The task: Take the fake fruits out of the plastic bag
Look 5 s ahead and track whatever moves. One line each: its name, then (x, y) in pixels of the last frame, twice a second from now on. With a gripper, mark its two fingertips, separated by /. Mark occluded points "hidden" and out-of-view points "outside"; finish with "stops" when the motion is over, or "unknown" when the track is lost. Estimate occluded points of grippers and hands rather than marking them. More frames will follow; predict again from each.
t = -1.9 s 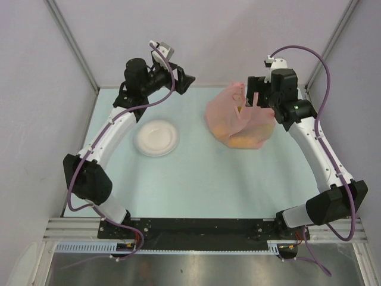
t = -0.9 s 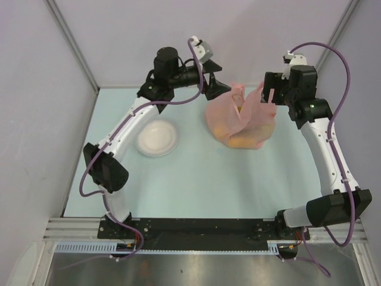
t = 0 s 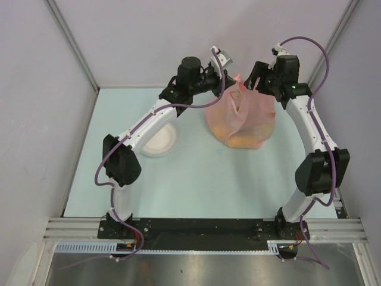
pink plastic bag: (240, 115) (238, 104) (220, 80) (215, 91) (214, 93) stops
white paper plate: (157, 138) (157, 138) (157, 138) (157, 138) (157, 138) (157, 138) (172, 144) (199, 173) (208, 186) stops
long yellow fruit: (243, 142) (245, 136) (238, 101) hidden hidden hidden hidden hidden hidden hidden hidden
robot's left gripper: (235, 81)/(235, 81) (225, 64)/(225, 64) (193, 43)/(193, 43) (164, 106)/(180, 115) (122, 133)/(137, 130) (130, 139)/(138, 135) (147, 132)/(147, 132) (185, 160)/(185, 160) (194, 162)/(200, 167) (194, 66)/(204, 79) (212, 80)/(218, 87)
robot's right gripper: (246, 83)/(261, 87) (249, 59)/(249, 59) (245, 46)/(245, 46) (239, 109)/(251, 105) (237, 91)/(255, 82) (234, 100)/(252, 92) (235, 101)/(253, 94) (242, 101)/(261, 94) (243, 105)/(260, 98) (233, 101)/(250, 90) (229, 99)/(245, 90)

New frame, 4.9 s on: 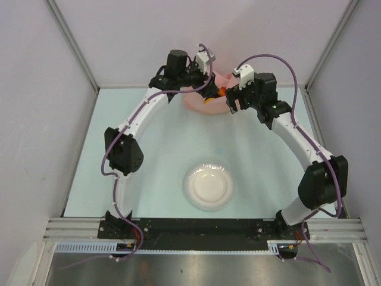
pink plastic bag: (213, 93) (214, 96) (206, 116) (203, 120) (210, 121) (213, 121) (212, 122) (211, 122) (213, 123) (212, 121) (212, 120)
yellow pear: (210, 102) hidden (202, 126) (201, 125) (205, 126) (206, 126) (206, 126) (208, 127) (209, 124) (211, 147) (209, 167)
red-orange mango: (222, 92) (222, 92) hidden hidden (218, 122) hidden (219, 123) hidden (221, 123) stops
long yellow fruit: hidden hidden (214, 116) hidden (224, 128) hidden (224, 128) (221, 130) (225, 127) stops
robot's left gripper: (210, 79)/(219, 89) (206, 86)/(206, 86) (189, 119)/(189, 119) (186, 121)/(186, 121) (184, 128)/(184, 128) (186, 128)/(186, 128) (187, 128)/(187, 128) (187, 129)/(187, 129) (188, 129)/(188, 129) (191, 125)/(191, 125) (190, 120)/(190, 120)
robot's right gripper: (228, 102)/(244, 91) (240, 92)/(250, 88) (222, 108)/(232, 99) (200, 125)/(204, 122) (239, 128)/(242, 127) (213, 129)/(217, 125) (200, 126)/(216, 118) (198, 129)/(213, 123) (204, 125)/(215, 121) (214, 130)/(223, 120) (214, 172)/(214, 158)

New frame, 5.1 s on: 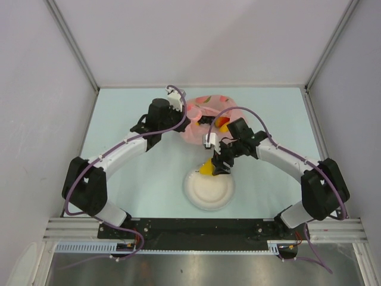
yellow pear: (208, 167) (209, 170) (214, 178) (214, 181) (213, 183) (210, 181) stops
robot's left gripper: (190, 121)/(190, 121) (190, 121)/(190, 121) (190, 122)/(190, 122) (193, 124)/(193, 124) (197, 121)/(197, 121) (199, 116)/(199, 116) (200, 122)/(200, 122) (203, 121)/(203, 121) (201, 118)/(201, 118) stops
robot's right gripper: (213, 172)/(213, 159) (213, 177)/(212, 165) (217, 142)/(224, 126) (211, 118)/(217, 114) (207, 111)/(210, 109) (211, 121)/(217, 118) (218, 119)/(232, 115) (213, 117)/(222, 115) (215, 118)/(226, 116) (218, 122)/(229, 121) (226, 120)/(226, 120)

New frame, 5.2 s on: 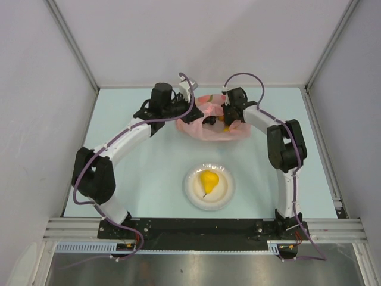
yellow pear: (209, 181) (210, 181) (211, 182) (211, 182) (210, 181) (211, 182) (211, 182) (211, 182) (209, 183) (204, 185) (202, 188)
red-orange mango: (224, 119) (224, 119) (226, 118) (225, 117) (225, 117) (223, 116) (223, 116) (219, 122) (218, 153) (215, 173) (215, 177)
long yellow fruit: (227, 127) (226, 127) (227, 126) (227, 126) (230, 125) hidden (222, 127) (218, 126) stops
robot's right gripper: (226, 123)/(226, 123) (226, 127)/(226, 127) (216, 117)/(229, 114) (217, 115)/(225, 117) (217, 116)/(233, 118) (223, 114)/(231, 114) (220, 120)/(230, 117) (218, 127)/(226, 120) (223, 175)/(226, 165) (217, 181)/(219, 172) (215, 181)/(220, 165)

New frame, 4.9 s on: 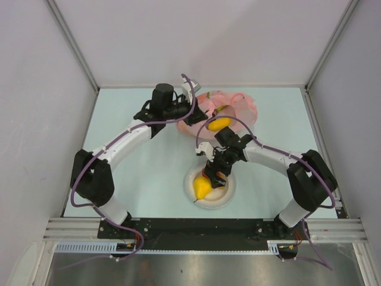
long yellow fruit: (219, 123) (218, 124) (218, 124) (218, 125) (222, 125) (225, 125) (224, 122) (224, 130) (225, 162) (221, 169) (216, 170)
robot's left gripper: (208, 117)/(208, 117) (207, 119)/(207, 119) (207, 123)/(207, 123) (205, 125)/(205, 125) (203, 128)/(203, 128) (202, 128)/(202, 128) (202, 127)/(202, 127) (203, 125)/(203, 125) (204, 129)/(204, 129) (202, 131)/(202, 131) (201, 133)/(201, 133)
robot's right gripper: (213, 186)/(217, 171) (226, 128)/(235, 118) (220, 130)/(224, 127) (225, 134)/(231, 129) (215, 124)/(220, 113) (217, 132)/(218, 124) (220, 110)/(225, 102) (215, 152)/(217, 142) (218, 175)/(221, 167) (215, 164)/(221, 159) (206, 170)/(212, 166)

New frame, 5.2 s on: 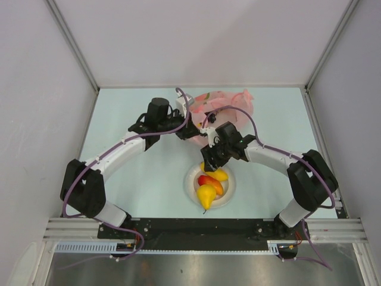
pink plastic bag: (220, 116) (218, 116) (218, 114) (213, 115) (208, 119) (204, 122) (203, 124) (201, 126) (200, 127) (201, 127) (204, 123)
small yellow-orange fruit: (198, 126) (198, 125) hidden (197, 127) hidden hidden (185, 129) (185, 128) (185, 125) (183, 123) (179, 127)
robot's left gripper: (201, 133)/(201, 133) (199, 131)/(199, 131) (200, 123)/(200, 123) (188, 125)/(188, 125) (178, 133)/(178, 133) (178, 133)/(178, 133) (168, 136)/(168, 136) (171, 139)/(171, 139) (173, 139)/(173, 139) (173, 137)/(173, 137) (173, 126)/(173, 126)
robot's right gripper: (205, 170)/(213, 163) (210, 140)/(219, 134) (212, 122)/(216, 119) (195, 124)/(205, 117) (187, 134)/(197, 125) (196, 118)/(198, 116) (193, 131)/(197, 127) (180, 132)/(191, 121) (184, 127)/(186, 125) (184, 121)/(190, 116) (177, 121)/(186, 116)

